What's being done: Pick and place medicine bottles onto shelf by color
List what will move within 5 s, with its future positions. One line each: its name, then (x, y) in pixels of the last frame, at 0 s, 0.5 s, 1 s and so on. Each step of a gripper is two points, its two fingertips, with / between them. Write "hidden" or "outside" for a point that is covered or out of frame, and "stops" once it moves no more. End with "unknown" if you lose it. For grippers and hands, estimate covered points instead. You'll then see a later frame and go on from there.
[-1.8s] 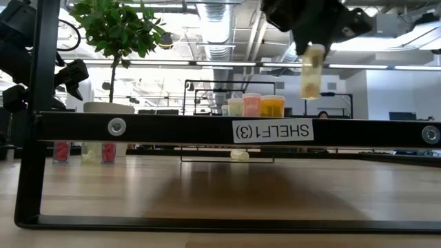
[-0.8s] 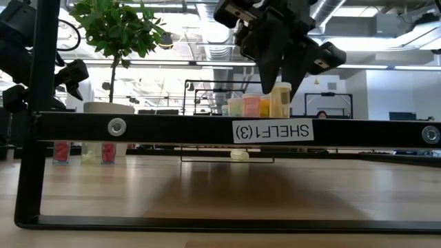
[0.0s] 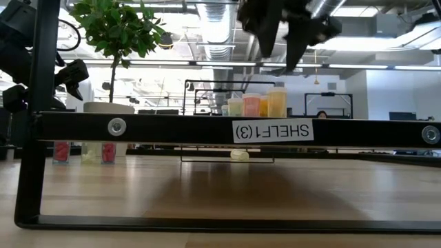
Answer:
robot's right gripper: (263, 59)/(288, 71) (288, 6)/(304, 17) (295, 44)/(307, 47) (267, 88)/(281, 93) (249, 100)/(268, 113) (244, 109)/(261, 127) (238, 111)/(256, 129) (227, 119)/(248, 135) (223, 129)/(245, 142) (224, 145)/(248, 156) (225, 149)/(247, 156)

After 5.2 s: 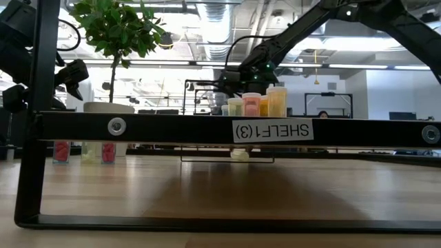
small pale yellow pill bottle: (240, 155) (233, 155) (227, 155) (220, 156) (220, 156) (220, 156) (220, 156) (220, 156) (224, 155) (226, 152) (228, 149)
robot's right gripper: (227, 150)/(243, 155) (234, 154)/(235, 154) (228, 147)/(231, 149) (220, 143)/(232, 147) (212, 139)/(239, 150) (214, 141)/(239, 152) (212, 148)/(237, 159) (212, 148)/(232, 157) (215, 152)/(227, 157) (221, 156)/(228, 159) (222, 155)/(228, 157)

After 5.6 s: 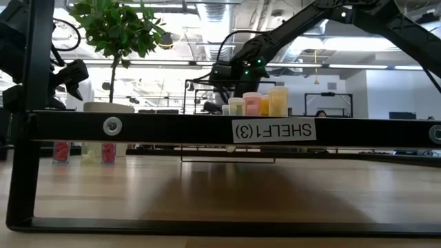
small pale yellow pill bottle: (231, 145) hidden (259, 52) (262, 41) (265, 28) (263, 16) (263, 1) hidden hidden hidden hidden
robot's left gripper: (67, 107)/(82, 101) (67, 107)/(82, 100) (67, 107)/(82, 101) (67, 107)/(82, 100) (67, 107)/(82, 101) (67, 107)/(82, 101) (67, 107)/(82, 101) (67, 107)/(82, 101) (63, 106)/(78, 99) (73, 109)/(86, 99) (78, 112)/(89, 100)
robot's right gripper: (223, 148)/(228, 149) (231, 124)/(236, 127) (243, 66)/(248, 69) (259, 37)/(263, 41) (258, 25)/(262, 30) (257, 6)/(259, 12) outside outside outside outside outside

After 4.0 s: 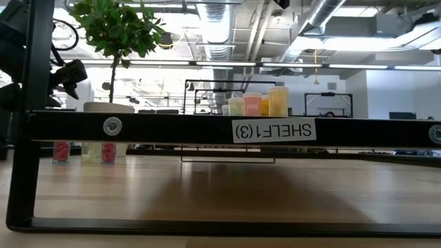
robot's left gripper: (63, 106)/(78, 99) (73, 109)/(86, 99) (78, 112)/(89, 100) (87, 112)/(98, 99) (115, 67)/(117, 50) (126, 11)/outside outside outside outside outside outside

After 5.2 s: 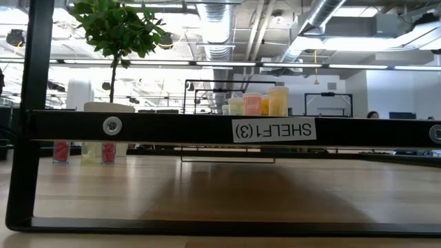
robot's left gripper: outside outside outside outside outside outside outside outside outside outside (203, 40)/(207, 33)

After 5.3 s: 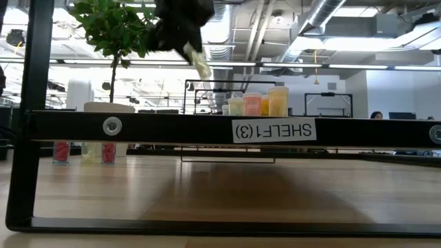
small pale yellow pill bottle: (198, 61) (194, 99) (188, 114) (185, 118) (189, 117) (193, 117) (190, 117) (186, 118) stops
robot's left gripper: (190, 62)/(196, 55) (188, 101)/(195, 98) (179, 114)/(186, 112) (180, 114)/(187, 113) (189, 114)/(196, 112) (189, 114)/(196, 112) (186, 114)/(193, 113) (183, 114)/(190, 112) (181, 113)/(189, 111) stops
robot's right gripper: outside outside outside outside outside (350, 7)/(349, 23) (343, 46)/(342, 60) (342, 71)/(343, 85) (348, 89)/(350, 101) (358, 111)/(362, 120) (358, 111)/(363, 121)

